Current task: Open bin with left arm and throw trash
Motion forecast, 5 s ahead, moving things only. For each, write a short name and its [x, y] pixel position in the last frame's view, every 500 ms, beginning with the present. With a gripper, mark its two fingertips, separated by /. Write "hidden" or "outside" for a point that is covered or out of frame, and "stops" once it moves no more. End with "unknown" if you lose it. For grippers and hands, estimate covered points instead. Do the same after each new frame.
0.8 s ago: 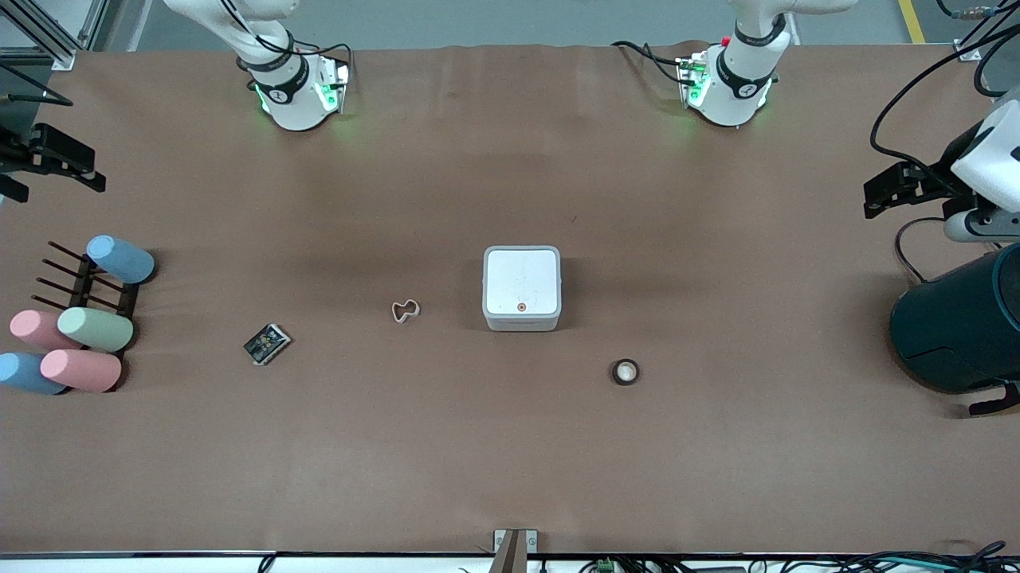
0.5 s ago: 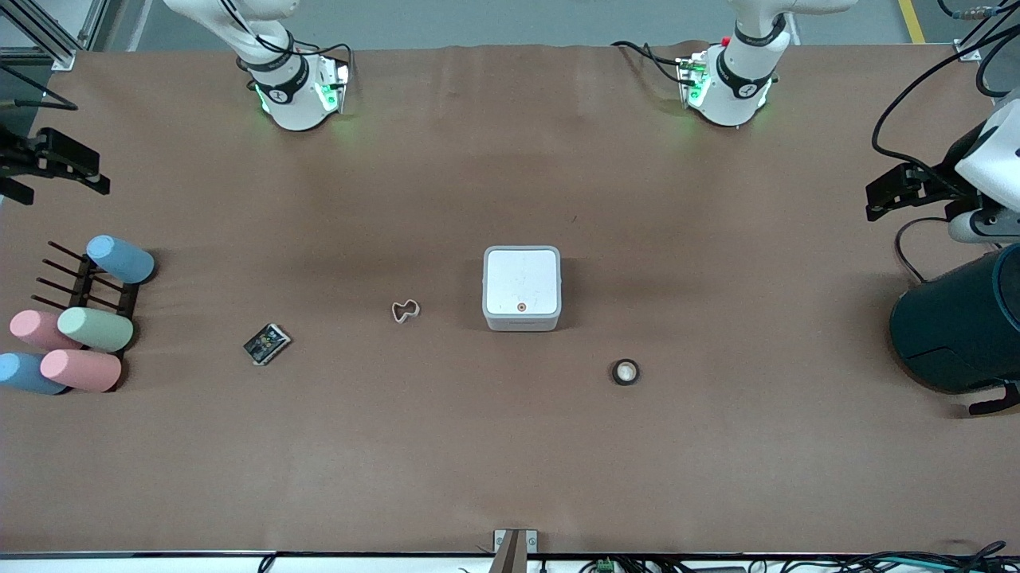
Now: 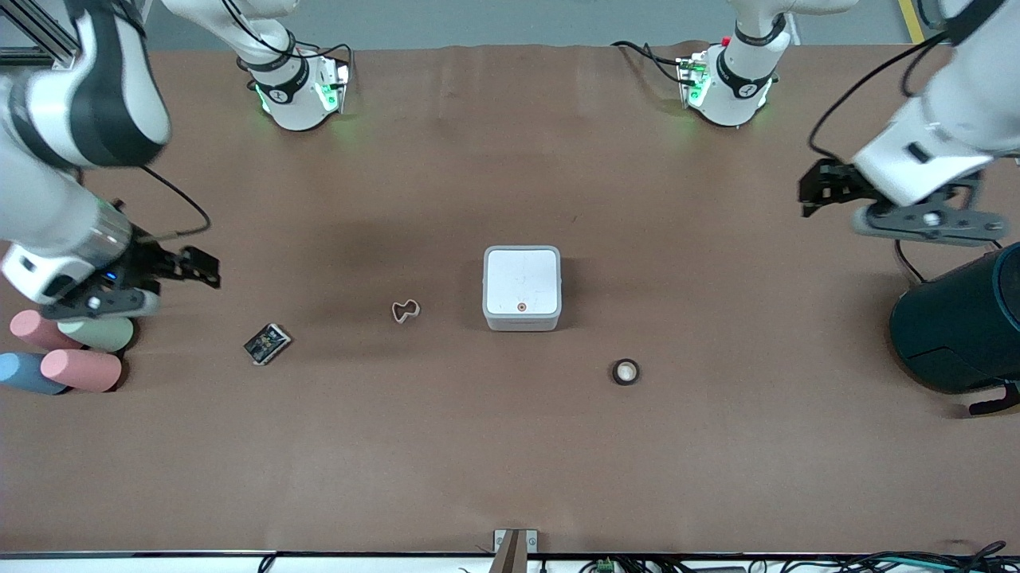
small black packet: [268, 344] [268, 344] [268, 344] [268, 344] [269, 344] [289, 349] [322, 348] [407, 325] [491, 301] [517, 294] [519, 293]
robot's left gripper: [806, 212]/[867, 218] [629, 266]/[636, 267] [538, 307]/[538, 307] [523, 313]/[523, 313] [567, 307]/[567, 307] [624, 334]/[632, 334] [595, 352]/[632, 357] [608, 361]/[650, 369] [610, 365]/[644, 372] [613, 368]/[637, 372] [591, 360]/[616, 364]
robot's right gripper: [158, 289]/[214, 282] [212, 318]/[257, 315] [235, 334]/[273, 338] [248, 337]/[284, 348] [252, 335]/[285, 345] [262, 345]/[276, 349] [324, 346]/[338, 356] [464, 317]/[476, 327] [511, 293]/[524, 301] [501, 287]/[524, 304] [468, 281]/[501, 309]

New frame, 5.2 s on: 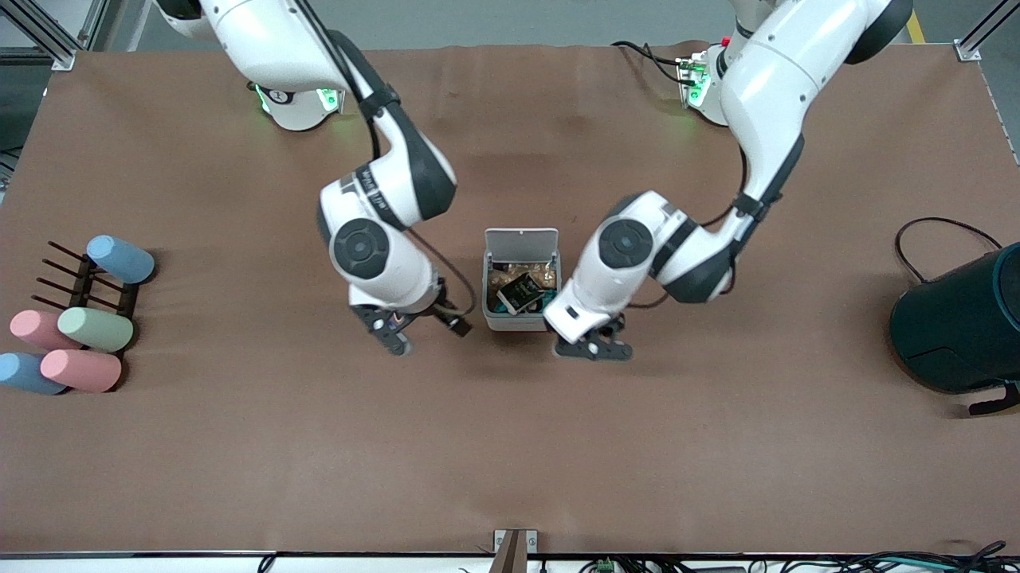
pale heart-shaped loop: hidden hidden hidden [407, 311] [423, 315] [439, 320] [457, 320] [476, 307] [496, 293] stops
robot's left gripper: [563, 338]/[588, 340] [533, 303]/[559, 303] [524, 294]/[554, 292] [522, 299]/[568, 296] [619, 323]/[671, 313] [727, 288]/[789, 285] [847, 213]/[920, 212] stops
robot's right gripper: [433, 291]/[465, 322] [377, 314]/[403, 349] [383, 303]/[408, 335] [392, 294]/[415, 323] [404, 303]/[412, 312] [406, 322]/[408, 325] [475, 308]/[477, 311] [513, 282]/[516, 285] [490, 277]/[512, 303] [418, 276]/[447, 314] [229, 295]/[270, 324]

